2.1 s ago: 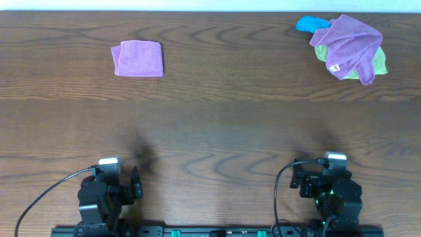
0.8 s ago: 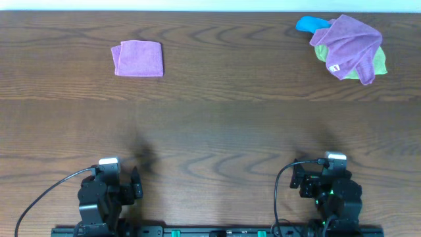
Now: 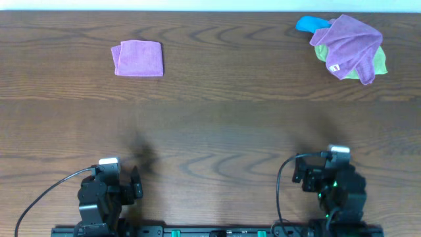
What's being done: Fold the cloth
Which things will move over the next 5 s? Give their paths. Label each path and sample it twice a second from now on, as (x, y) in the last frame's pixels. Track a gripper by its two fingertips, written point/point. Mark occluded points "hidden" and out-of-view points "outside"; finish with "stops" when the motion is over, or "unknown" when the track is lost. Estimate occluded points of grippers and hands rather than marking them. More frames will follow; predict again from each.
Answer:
purple cloth: (349, 46) (349, 46) (349, 46) (349, 46) (349, 46) (349, 46) (348, 46) (348, 40) (344, 37) (321, 58) (285, 99)
robot's right gripper: (298, 154)/(332, 158) (329, 94)/(368, 103) (365, 42)/(402, 56) (359, 46)/(391, 59) (351, 44)/(372, 56) (350, 43)/(364, 52) (349, 50)/(355, 55) (357, 44)/(357, 44) (364, 27)/(364, 27) (313, 45)/(313, 45) (286, 92)/(286, 92)

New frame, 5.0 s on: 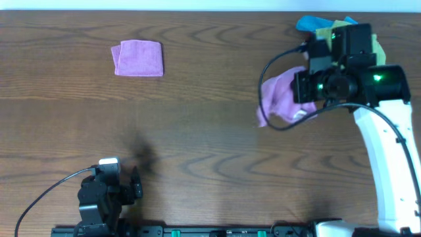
purple cloth: (289, 96) (232, 143) (220, 125) (210, 111) (210, 111) (210, 111) (210, 111) (210, 112) (208, 113) (206, 116) (211, 118)
robot's left gripper: (103, 171)/(135, 169) (103, 171)/(135, 169) (103, 171)/(135, 169) (115, 168)/(146, 169) (134, 166)/(163, 174) (135, 166)/(163, 174) (135, 166)/(163, 174) (135, 166)/(163, 174) (135, 166)/(163, 174) (144, 171)/(168, 173) (148, 169)/(165, 164)
robot's right gripper: (289, 89)/(289, 89) (232, 134)/(232, 134) (209, 131)/(209, 130) (254, 83)/(283, 80) (216, 120)/(234, 112) (201, 129)/(218, 122) (196, 127)/(212, 120) (198, 124)/(211, 119) (206, 124)/(206, 124) (215, 108)/(215, 108) (248, 112)/(248, 112)

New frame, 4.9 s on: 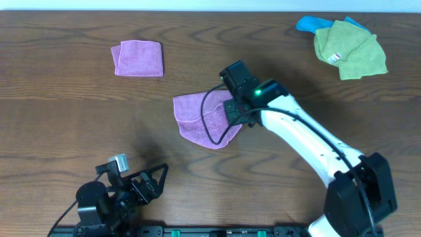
purple cloth: (209, 117) (220, 119) (220, 119) (220, 119) (220, 119) (220, 119) (220, 119) (220, 119) (222, 118) (226, 117) (230, 114)
robot's left gripper: (148, 170)/(166, 166) (151, 167)/(164, 158) (156, 169)/(168, 155) (159, 153)/(176, 139) (180, 137)/(198, 128) (186, 135)/(203, 126) (189, 133)/(206, 124) (192, 132)/(209, 122) (202, 132)/(218, 121) (212, 123)/(225, 114) (220, 116)/(228, 108)
robot's right gripper: (242, 112)/(242, 112) (254, 112)/(254, 112) (254, 112)/(254, 112) (253, 110)/(253, 110) stops

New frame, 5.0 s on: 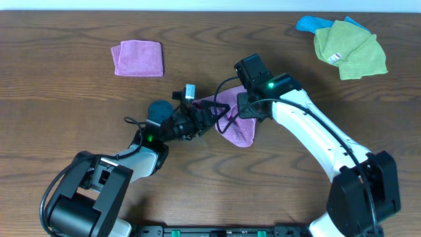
purple cloth: (230, 114) (230, 117) (232, 121) (235, 122) (231, 115) (224, 102) (220, 105) (217, 107) (214, 101) (215, 68) (220, 63)
robot's left gripper: (220, 116)/(228, 108) (216, 128)/(227, 116) (216, 140)/(231, 131) (226, 145)/(229, 143) (205, 110)/(205, 110) (194, 111)/(194, 111) (190, 136)/(190, 136) (183, 139)/(184, 139) (184, 101)/(184, 101) (176, 49)/(177, 49) (178, 48)/(178, 48)
robot's right gripper: (252, 108)/(253, 108) (252, 109)/(253, 108) (252, 109)/(253, 109) (253, 110)/(253, 110) (255, 107)/(255, 107) (254, 112)/(254, 112) (257, 135)/(257, 135) (258, 143)/(258, 143) (243, 107)/(244, 107) (269, 54)/(269, 54) (271, 58)/(272, 58)

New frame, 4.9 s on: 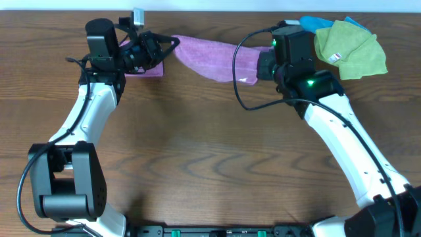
purple cloth: (220, 59) (219, 80) (217, 102) (217, 121) (218, 135) (219, 135) (218, 123) (216, 117) stops
robot's left gripper: (178, 43)/(178, 43) (179, 74)/(179, 74) (176, 110)/(176, 110) (176, 137)/(176, 137) (177, 163)/(178, 163) (181, 154)/(182, 153) (180, 126)/(181, 126) (177, 109)/(178, 109) (177, 107)/(178, 107) (175, 105)/(176, 105) (170, 106)/(177, 103)
robot's right gripper: (271, 57)/(271, 57) (273, 79)/(273, 79) (267, 106)/(267, 106) (262, 139)/(262, 139) (265, 162)/(265, 162) (257, 149)/(257, 149) (256, 126)/(256, 126) (258, 113)/(259, 113) (256, 106)/(258, 106) (255, 106)/(257, 106) (252, 107)/(264, 107)

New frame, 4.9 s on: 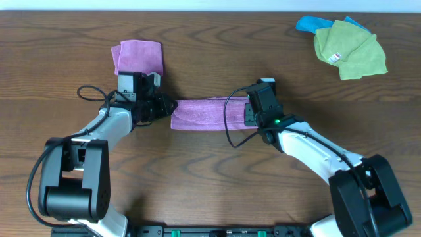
robot's left gripper: (171, 106)/(177, 104) (166, 103)/(180, 99) (167, 93)/(182, 89) (172, 94)/(186, 88) (181, 92)/(186, 90) (196, 108)/(197, 108) (191, 109)/(191, 109) (190, 112)/(190, 112) stops
robot's right gripper: (253, 107)/(262, 107) (254, 108)/(276, 109) (259, 102)/(283, 104) (250, 107)/(277, 110) (253, 95)/(280, 103) (257, 113)/(284, 128) (250, 127)/(272, 143) (249, 122)/(270, 138) (246, 113)/(263, 128) (248, 106)/(259, 117) (253, 106)/(255, 108)

